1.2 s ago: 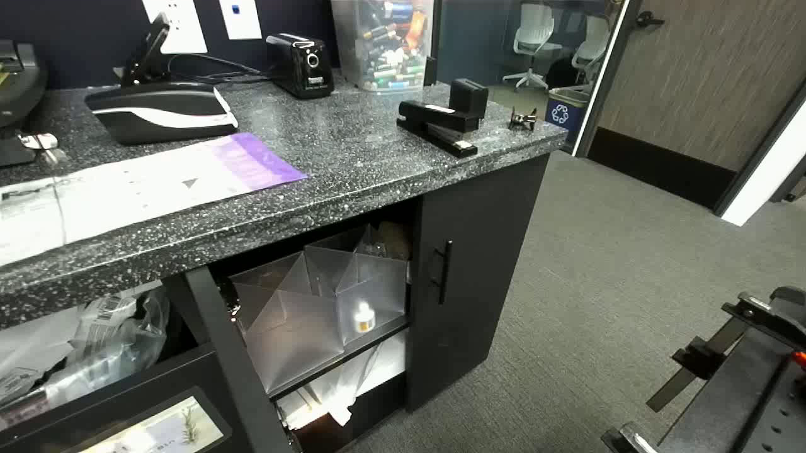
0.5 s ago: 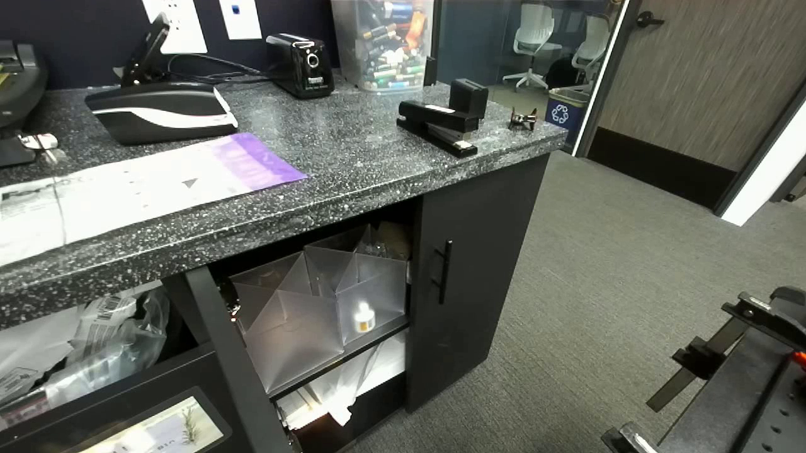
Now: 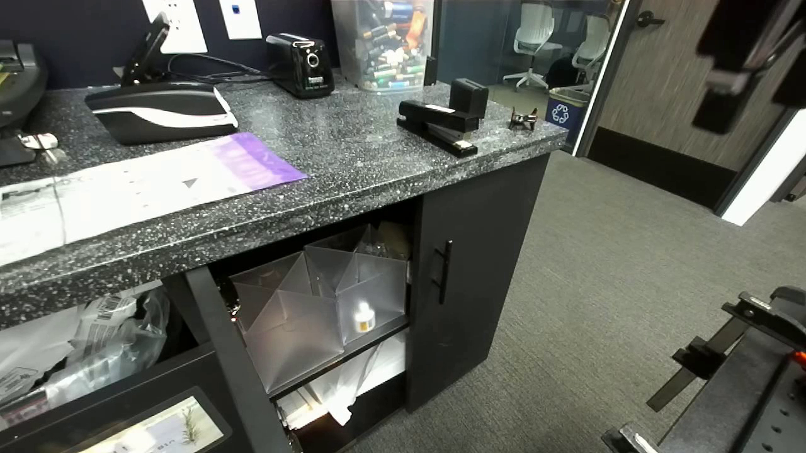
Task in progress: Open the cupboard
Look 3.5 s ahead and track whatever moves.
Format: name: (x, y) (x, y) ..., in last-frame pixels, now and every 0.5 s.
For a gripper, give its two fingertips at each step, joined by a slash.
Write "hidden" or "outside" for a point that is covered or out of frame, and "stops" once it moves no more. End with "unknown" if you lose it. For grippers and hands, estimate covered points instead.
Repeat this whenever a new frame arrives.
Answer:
gripper: (785, 103)/(716, 128) (631, 228)/(581, 252) (564, 266)/(522, 288) (521, 269)/(482, 290) (492, 266)/(455, 286) (471, 264)/(437, 285) (449, 275)/(432, 287) (439, 284)/(434, 288)

